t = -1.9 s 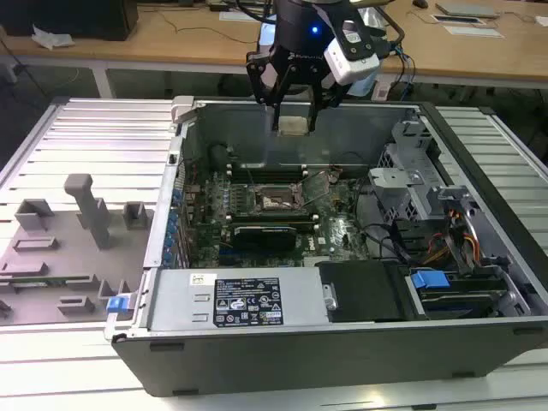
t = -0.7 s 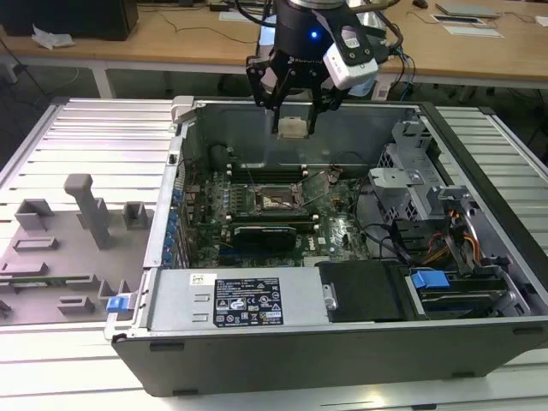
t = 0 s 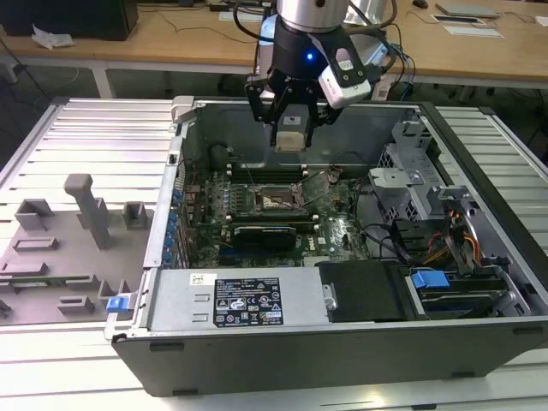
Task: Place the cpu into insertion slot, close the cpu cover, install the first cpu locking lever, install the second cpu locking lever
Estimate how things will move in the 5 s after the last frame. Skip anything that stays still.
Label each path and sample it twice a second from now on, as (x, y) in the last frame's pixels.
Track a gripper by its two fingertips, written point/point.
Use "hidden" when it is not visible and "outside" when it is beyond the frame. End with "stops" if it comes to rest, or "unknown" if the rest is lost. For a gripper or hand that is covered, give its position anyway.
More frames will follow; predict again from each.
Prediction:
silver square CPU chip: (289, 141) (288, 146) (286, 150) (285, 153) (284, 157) (284, 159) (284, 161) stops
gripper: (304, 145)/(275, 144) (302, 149)/(274, 148) (300, 154)/(272, 153) (298, 156)/(271, 156) (297, 159)/(270, 159) (296, 163)/(270, 163) (297, 166)/(270, 164) (298, 167)/(272, 163) stops

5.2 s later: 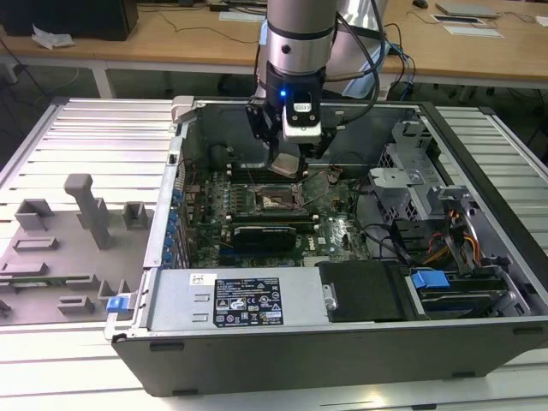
silver square CPU chip: (285, 165) (286, 166) (287, 168) (287, 168) (288, 169) (288, 171) (288, 173) (288, 175) (288, 177) (285, 179) (282, 181)
gripper: (300, 171)/(276, 162) (300, 173)/(277, 162) (300, 175)/(279, 162) (300, 177)/(281, 163) (299, 178)/(282, 163) (299, 181)/(285, 164) (297, 184)/(287, 166) (296, 187)/(289, 169) (294, 190)/(289, 171) (293, 191)/(288, 173) (287, 194)/(284, 176)

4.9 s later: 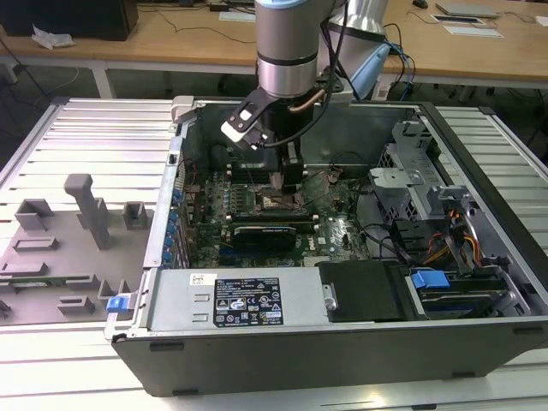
silver square CPU chip: (283, 181) (281, 184) (279, 188) (277, 192) stops
gripper: (288, 193)/(284, 175) (286, 196)/(282, 178) (283, 200)/(280, 182) (281, 203)/(279, 185) (280, 206)/(277, 188) stops

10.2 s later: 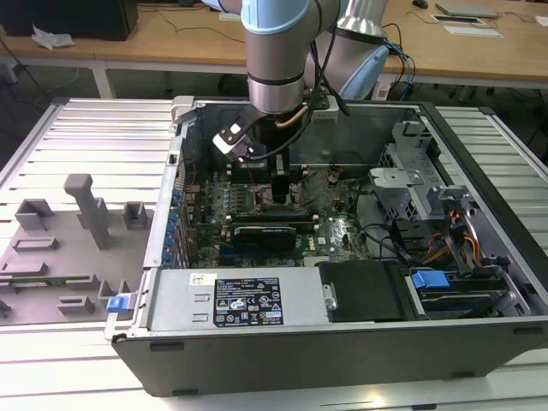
gripper: (279, 202)/(277, 182) (279, 199)/(277, 186) (278, 194)/(278, 192) (276, 193)/(276, 193) (275, 194)/(275, 194) (275, 195)/(275, 195) (274, 195)/(274, 195) (274, 195)/(274, 195) (275, 193)/(275, 193) (275, 187)/(275, 187) (276, 181)/(276, 181)

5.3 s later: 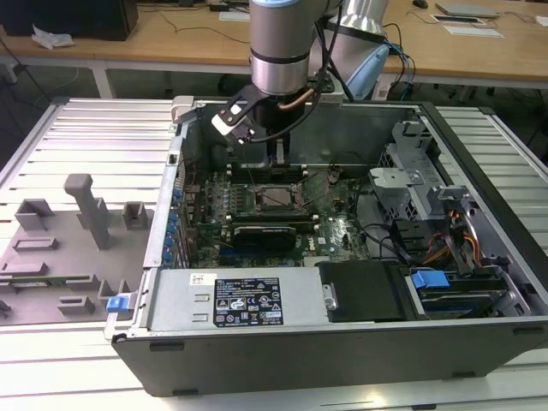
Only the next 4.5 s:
gripper: (276, 181)/(276, 181) (283, 182)/(283, 182) (283, 177)/(283, 177) (284, 173)/(284, 173) (284, 173)/(284, 173) (284, 173)/(284, 172) (284, 173)/(284, 172) (289, 173)/(289, 172) (301, 173)/(301, 172) (311, 173)/(311, 172)

